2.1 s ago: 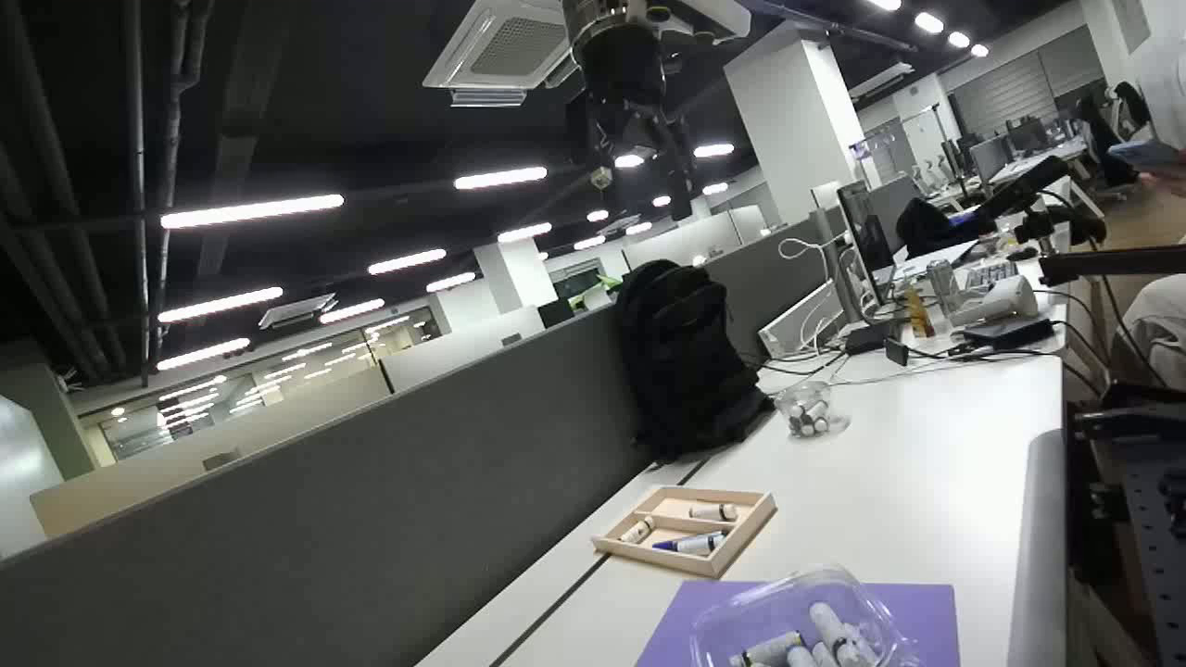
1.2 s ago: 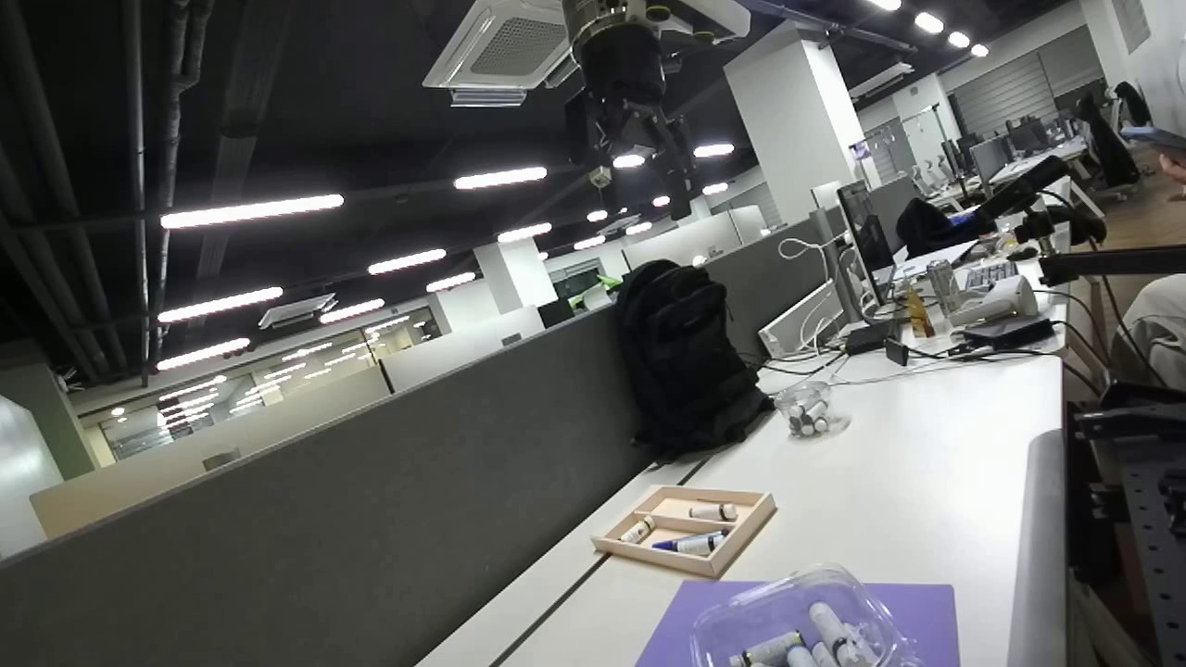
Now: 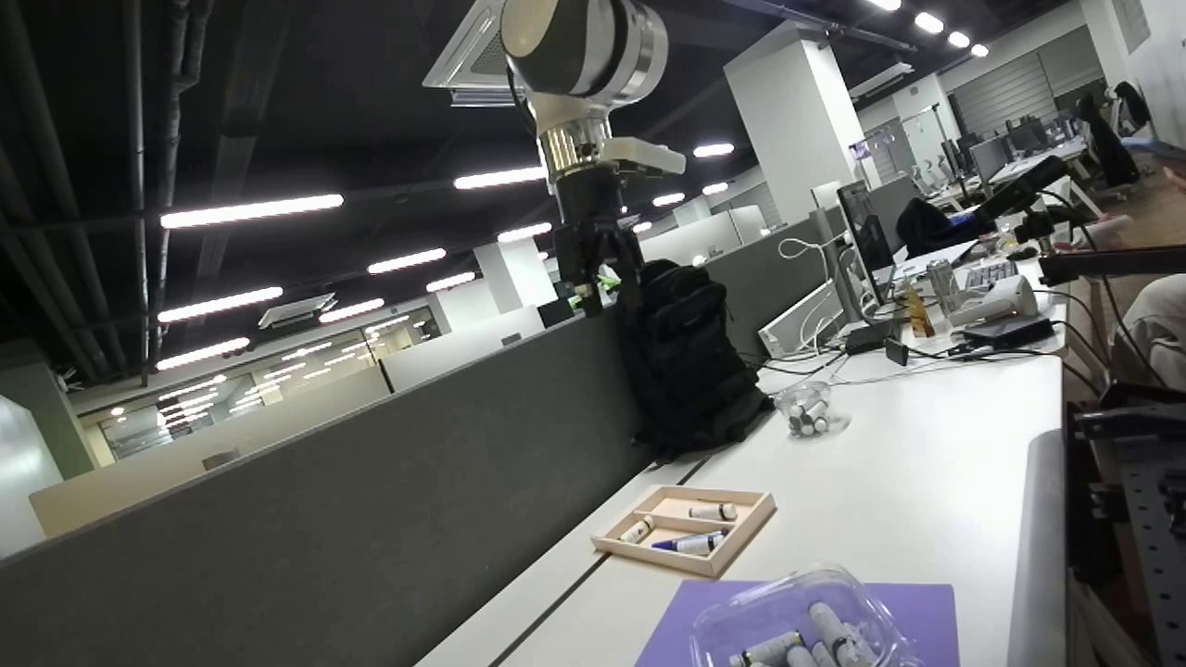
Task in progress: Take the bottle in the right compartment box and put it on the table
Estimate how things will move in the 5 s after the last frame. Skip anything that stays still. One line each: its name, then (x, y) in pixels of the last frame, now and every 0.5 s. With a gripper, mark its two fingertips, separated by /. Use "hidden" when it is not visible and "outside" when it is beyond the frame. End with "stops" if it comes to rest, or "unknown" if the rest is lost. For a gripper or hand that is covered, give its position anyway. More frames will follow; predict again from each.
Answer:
gripper: (632, 305)/(597, 315) (624, 328)/(591, 335) (633, 368)/(607, 385) (653, 411)/(631, 435) (651, 416)/(629, 441) (691, 431)/(675, 461) (722, 446)/(710, 477) (729, 471)/(722, 498) (721, 492)/(719, 503) stops

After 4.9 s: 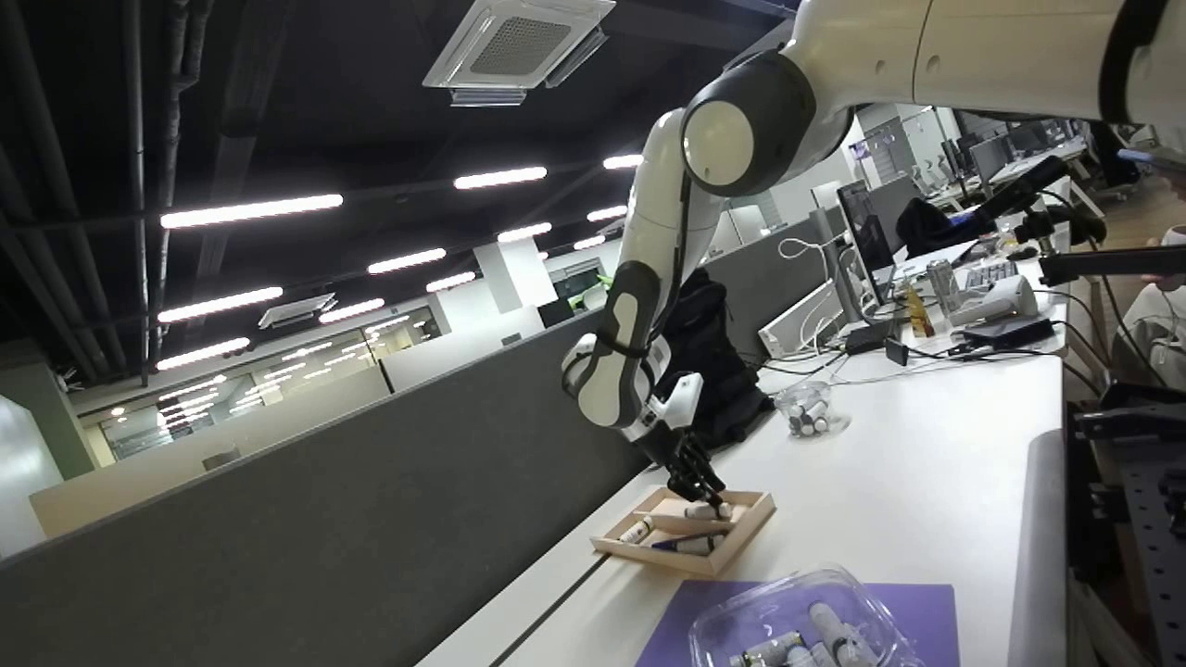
white bottle with dark band: (708, 511) (708, 510) (704, 513) (704, 513) (703, 513) (693, 509) (672, 500) (700, 524) (736, 573) (738, 592) (736, 596)
gripper: (720, 488)/(718, 503) (721, 493)/(720, 498) (712, 495)/(709, 518) (712, 495)/(709, 528) (712, 503)/(710, 526) (711, 511)/(710, 521) (684, 497)/(684, 506) (708, 515)/(712, 521) (749, 566)/(760, 571) (732, 584)/(752, 590) (699, 532)/(731, 541)

